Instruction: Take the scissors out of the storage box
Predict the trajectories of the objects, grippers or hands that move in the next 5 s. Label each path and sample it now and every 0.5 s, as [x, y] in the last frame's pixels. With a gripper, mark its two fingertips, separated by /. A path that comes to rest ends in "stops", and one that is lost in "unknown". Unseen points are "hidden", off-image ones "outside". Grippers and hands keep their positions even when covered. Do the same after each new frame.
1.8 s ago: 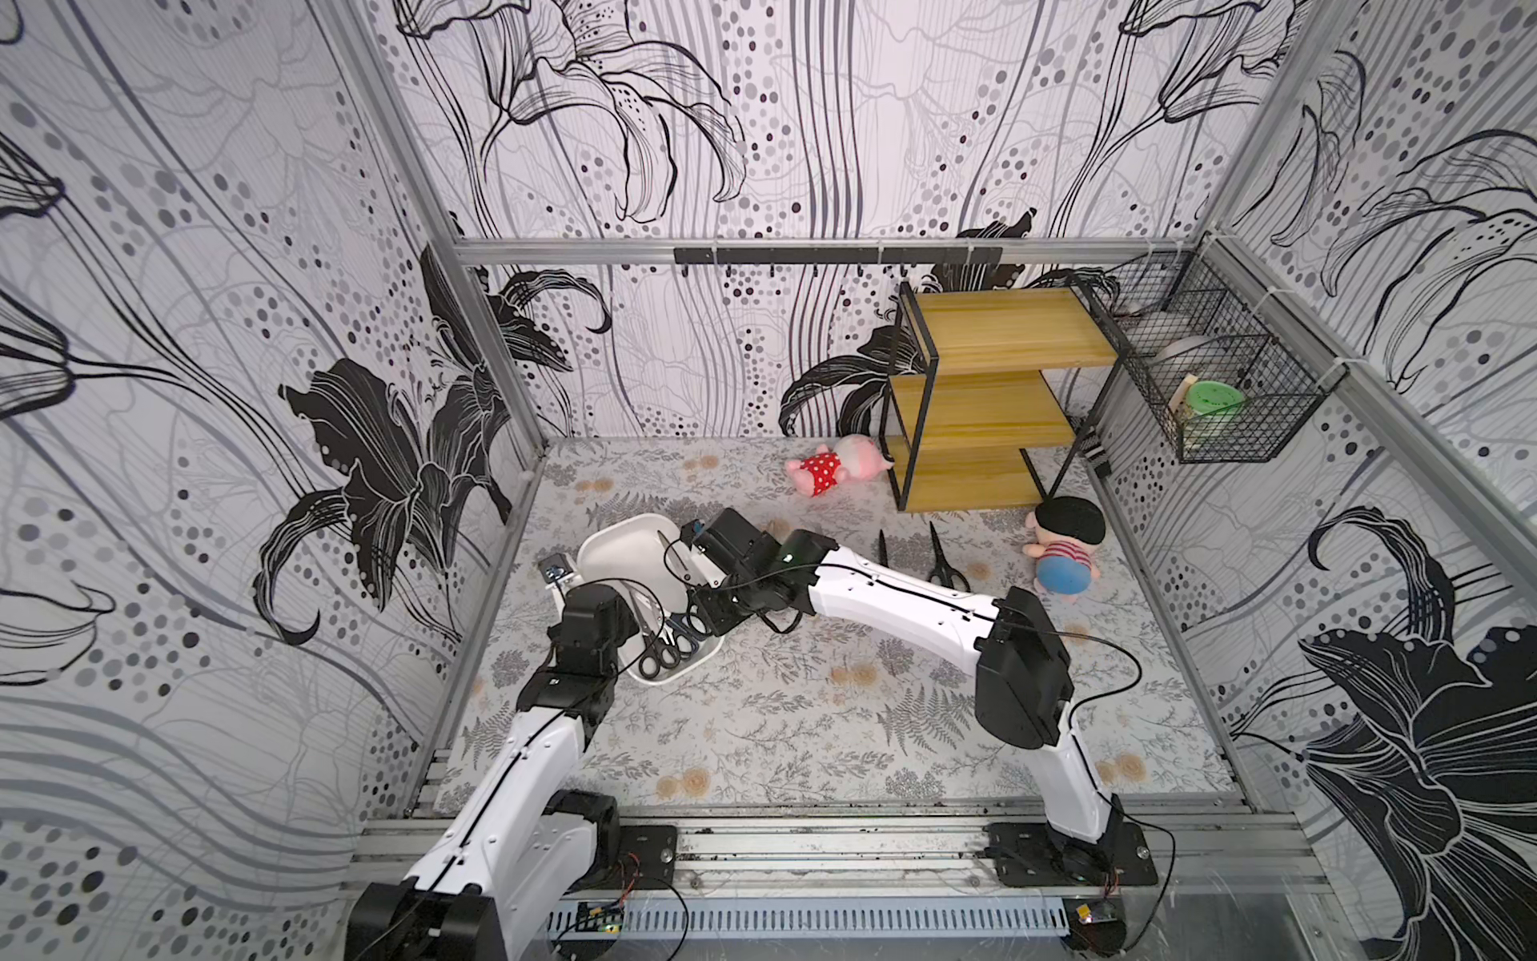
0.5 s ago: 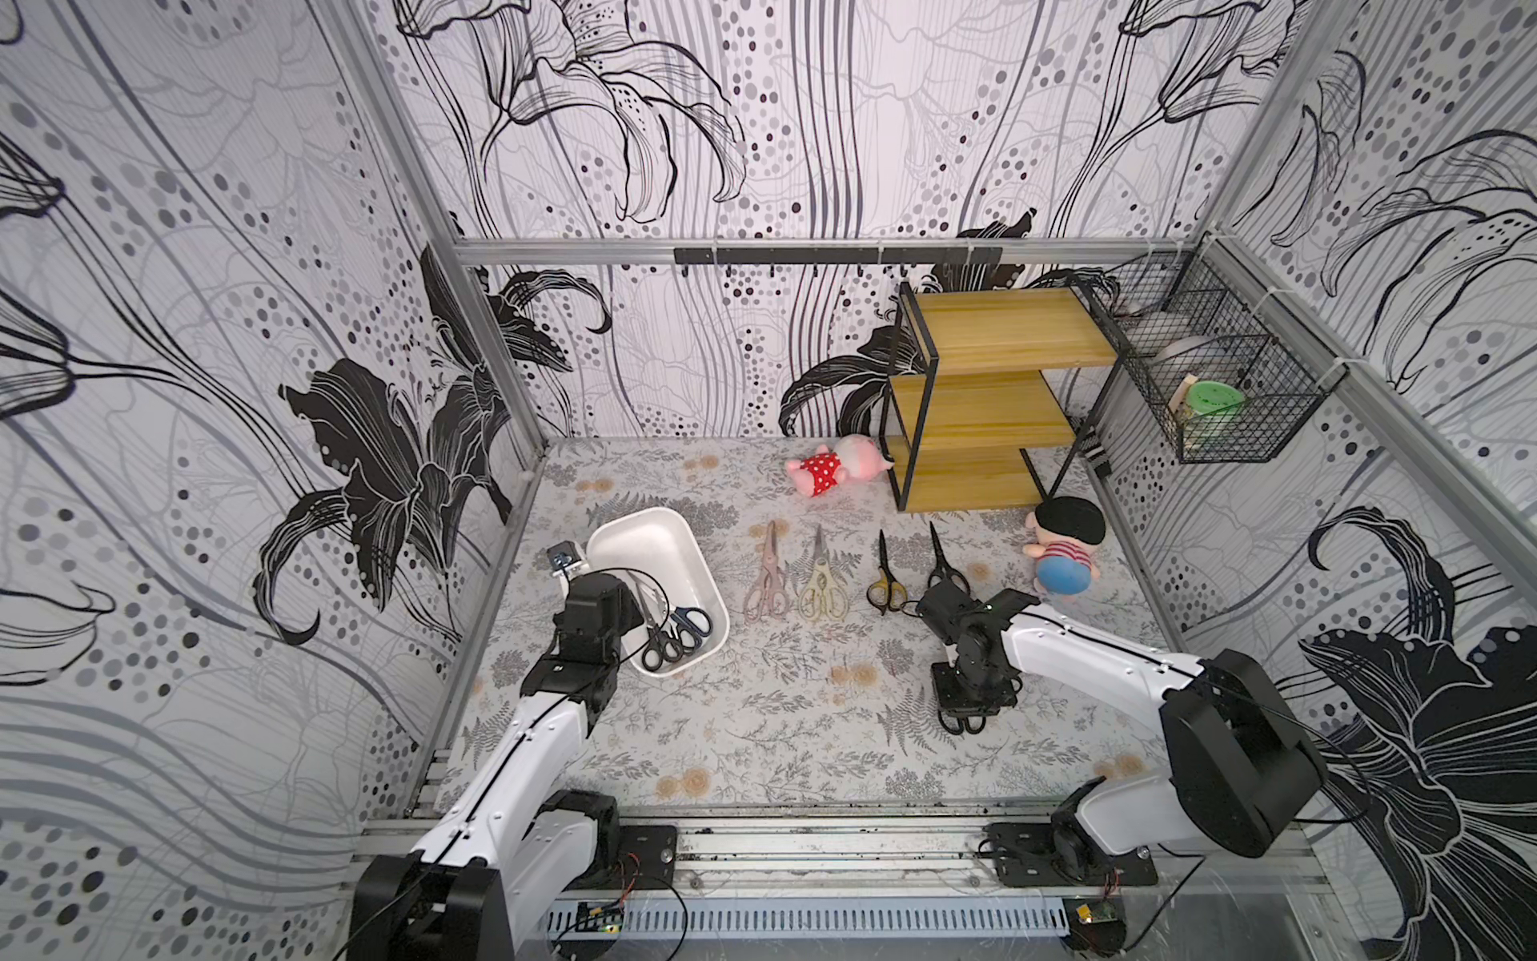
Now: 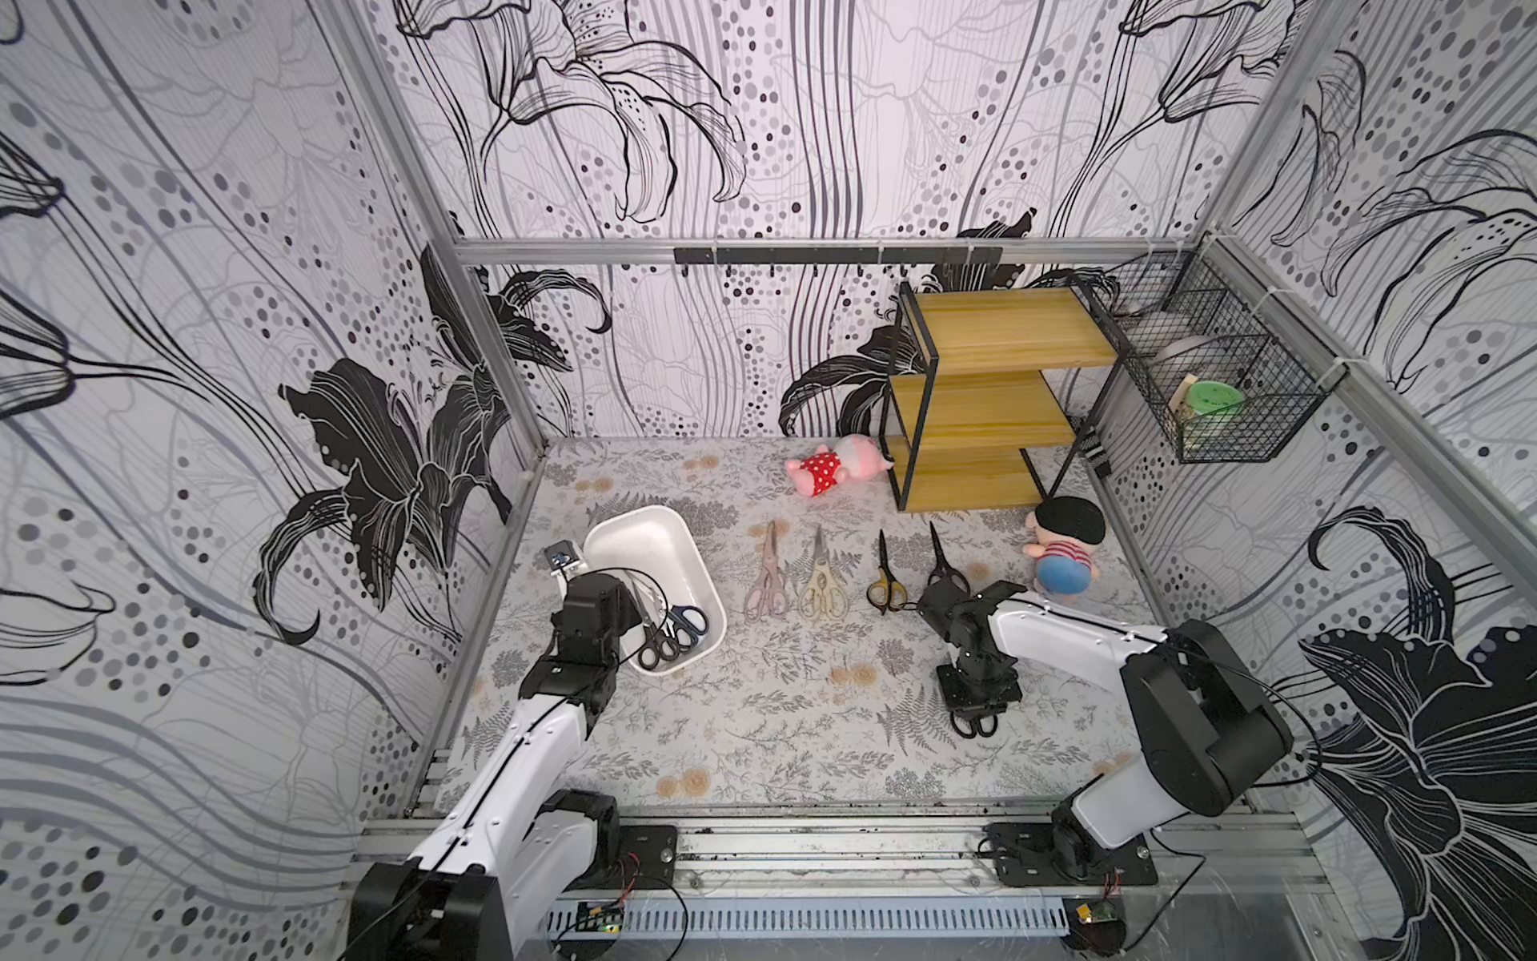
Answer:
dark grey-handled scissors: [653, 634] [653, 634] [652, 634] [651, 634] [651, 634] [651, 634] [653, 634] [655, 628] [671, 619] [744, 621] [852, 663]
robot's right gripper: [966, 721]/[976, 720] [949, 683]/[971, 680] [843, 577]/[862, 576] [682, 605]/[698, 597] [675, 635]/[691, 626] [669, 646]/[685, 638] [676, 643]/[680, 641] [677, 634]/[680, 632] [688, 619]/[691, 617] [757, 630]/[761, 628] [873, 698]/[877, 697]

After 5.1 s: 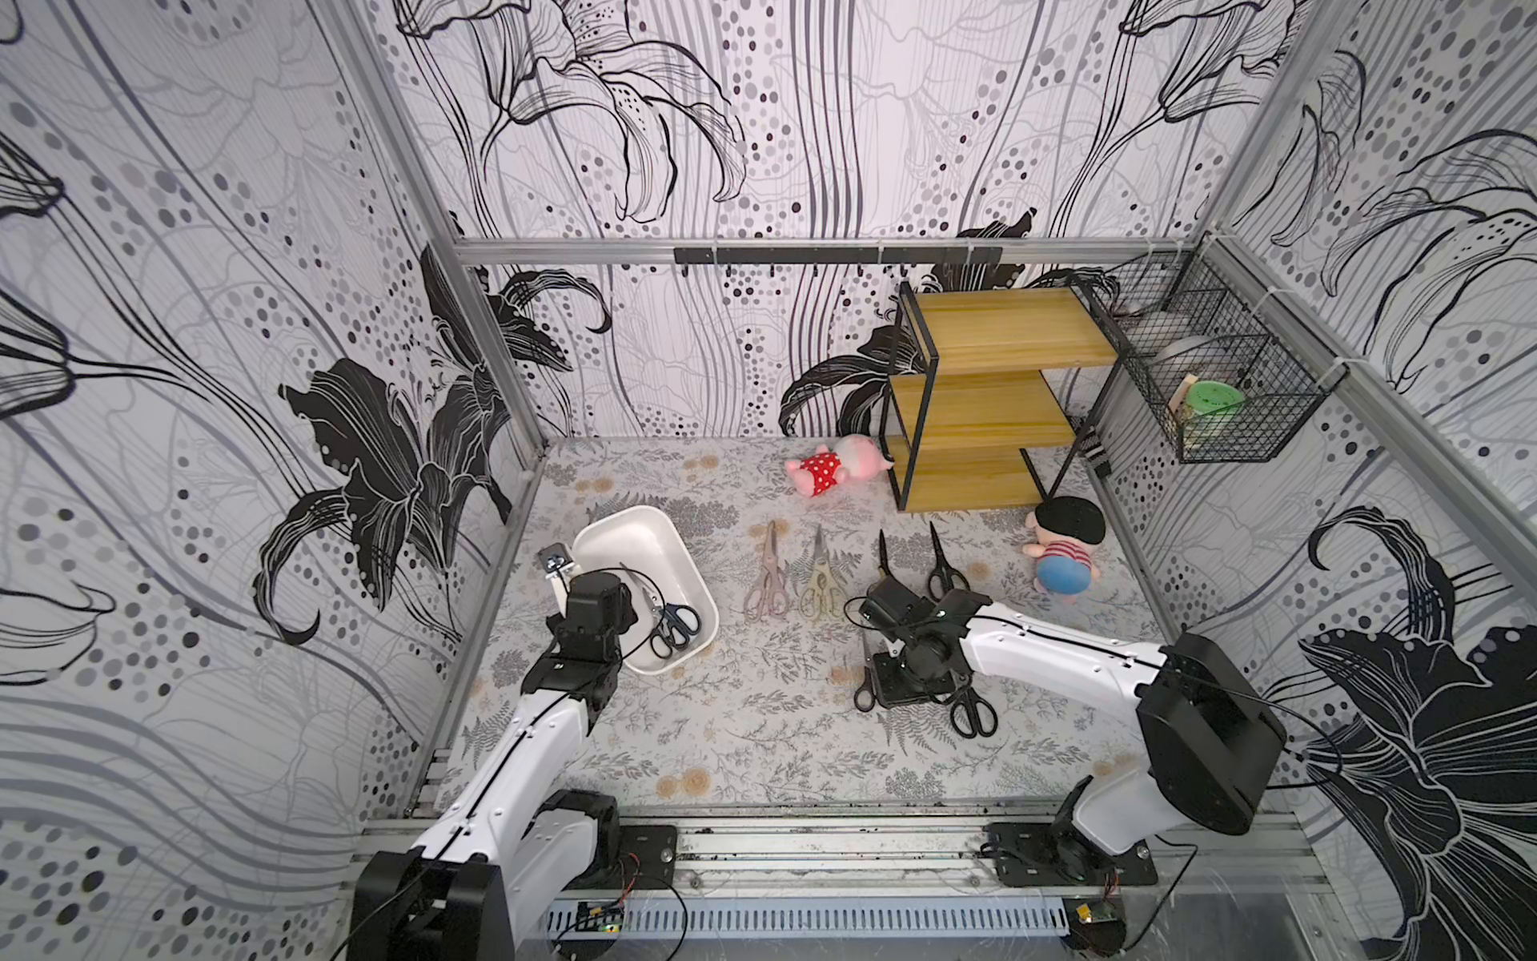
dark grey-handled scissors: [874, 673] [896, 690] stops
robot's right gripper: [889, 701]/[894, 700] [913, 722]/[917, 722] [914, 721]/[929, 720] [840, 621]/[856, 620] [704, 613]/[716, 607] [676, 614]/[688, 607] [680, 625]/[692, 616] [674, 630]/[686, 621] [683, 628]/[694, 621] [678, 604]/[691, 597] [676, 612]/[689, 603]

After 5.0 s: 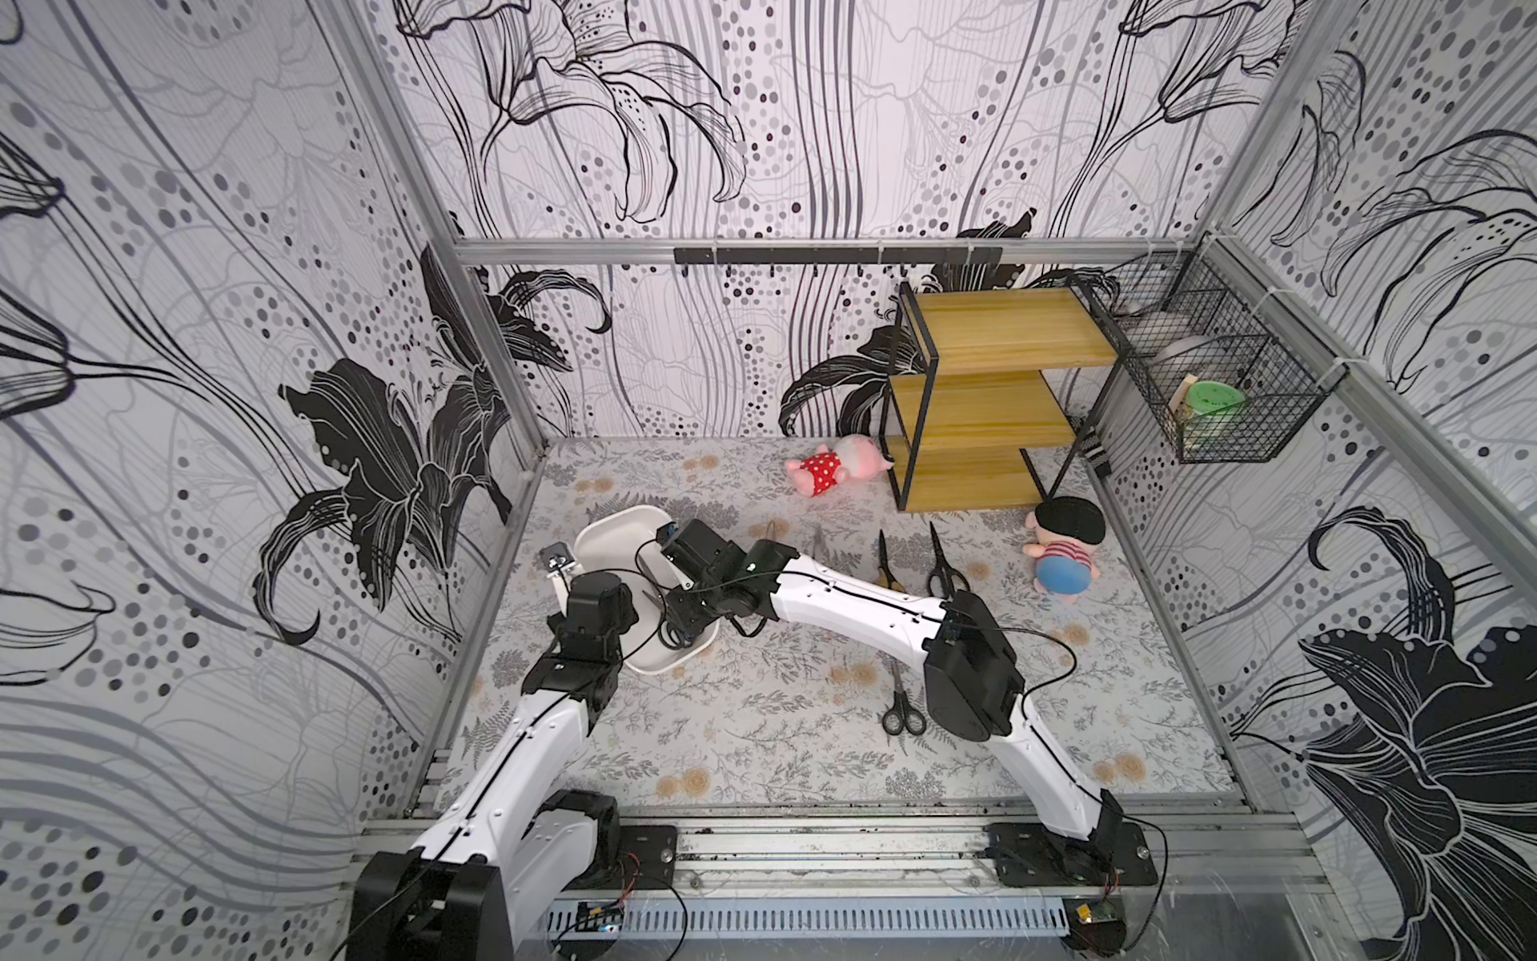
small black scissors: [670, 625] [670, 625] [670, 625] hidden hidden [675, 620] hidden hidden [831, 690] stops
robot's right gripper: [677, 611]/[690, 602] [680, 634]/[693, 624] [676, 629]/[692, 617] [676, 634]/[692, 622] [681, 630]/[690, 623] [677, 613]/[686, 607] [683, 615]/[692, 609] [794, 659]/[805, 657] [831, 704]/[842, 704] [826, 711]/[839, 711] [811, 686]/[830, 685]

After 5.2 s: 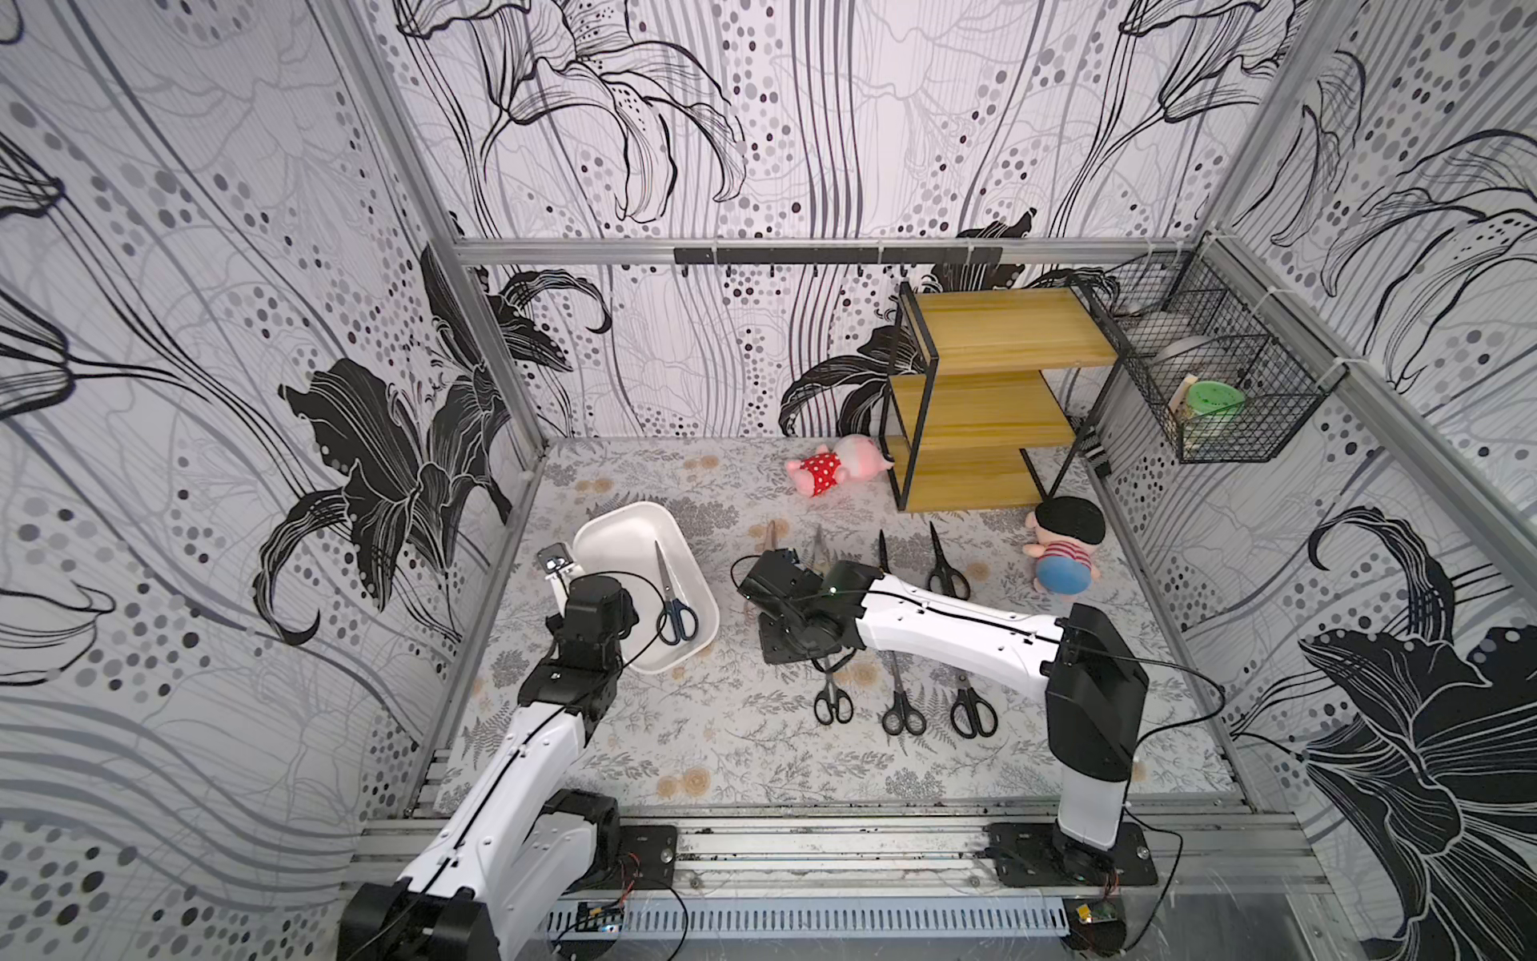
robot's left gripper: [589, 589]/[594, 586] [592, 592]/[597, 589] [594, 593]/[599, 590] [595, 591]/[600, 589] [595, 591]/[600, 589] [593, 591]/[598, 589] [593, 593]/[599, 590] [591, 585]/[596, 582] [591, 586]/[595, 583] [593, 582]/[605, 575] [586, 572]/[615, 554]
robot's right gripper: [774, 648]/[792, 645] [691, 618]/[708, 612] [663, 620]/[681, 614] [666, 627]/[684, 621] [667, 627]/[679, 624] [669, 625]/[678, 623] [675, 613]/[684, 610] [703, 598]/[712, 596] [738, 601]/[748, 598] [750, 604]/[760, 602] [760, 624]/[770, 622]

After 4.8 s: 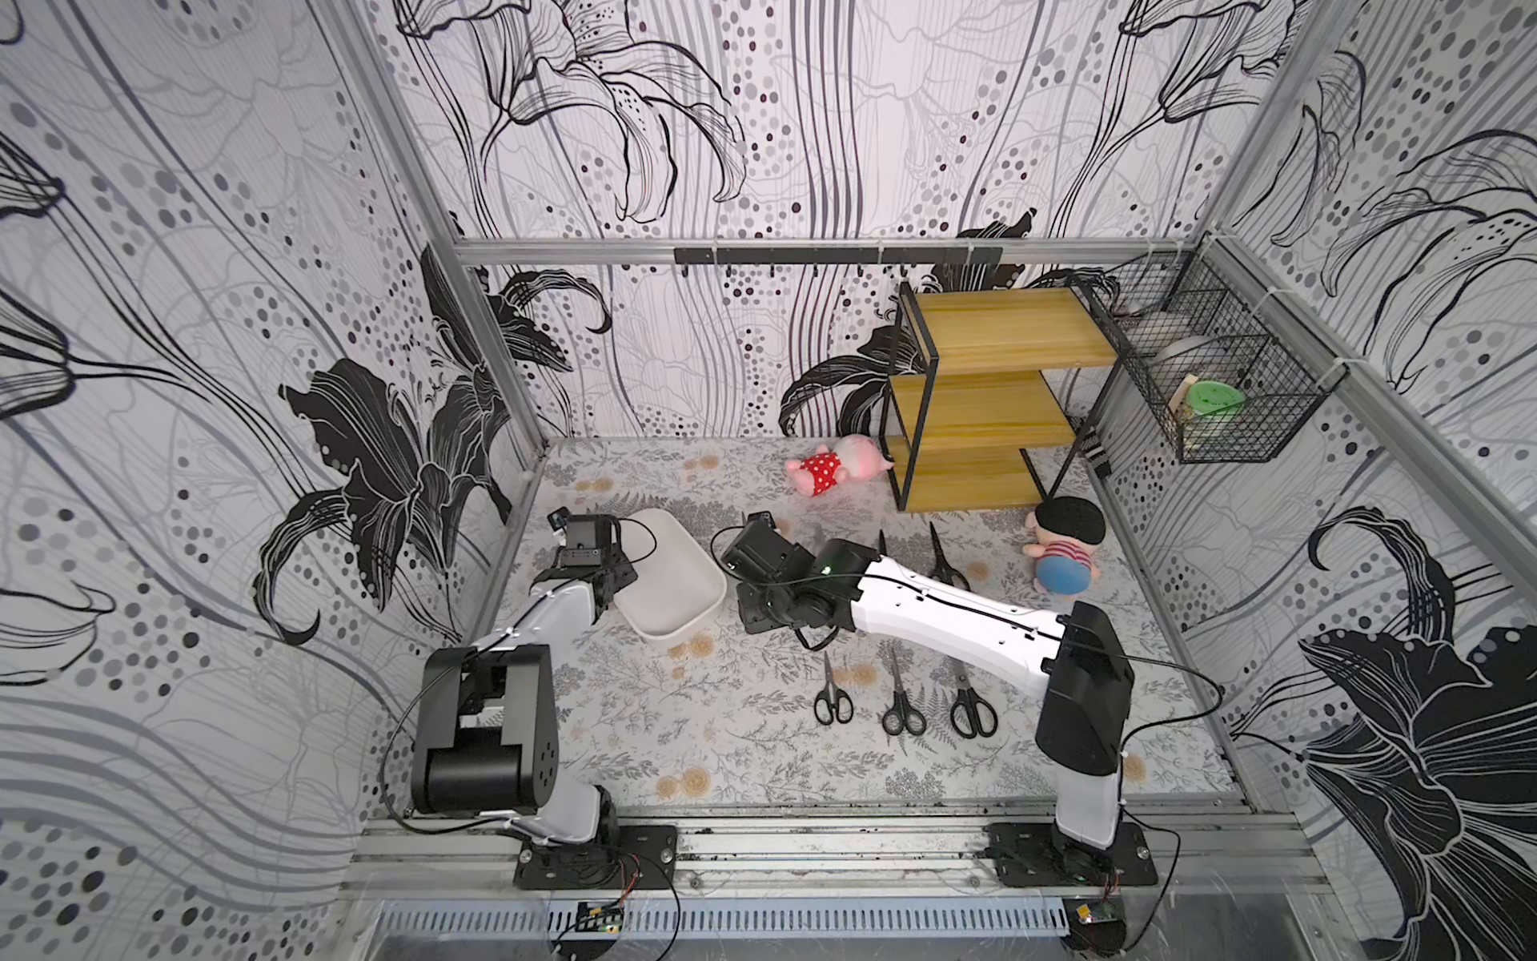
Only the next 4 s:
blue-handled scissors: hidden [776, 665] [773, 697] stops
robot's left gripper: [589, 580]/[612, 566] [587, 551]/[618, 531] [591, 561]/[622, 541] [590, 557]/[622, 538] [593, 562]/[626, 543] [586, 567]/[624, 554] [583, 576]/[638, 562] [601, 569]/[659, 560] [596, 563]/[654, 552]
robot's right gripper: [756, 607]/[766, 604] [772, 682]/[782, 681] [768, 721]/[778, 721] [767, 730]/[779, 730] [782, 682]/[800, 680] [956, 563]/[973, 563] [1012, 561]/[1031, 562] [997, 579]/[1053, 579] [995, 576]/[1051, 576]

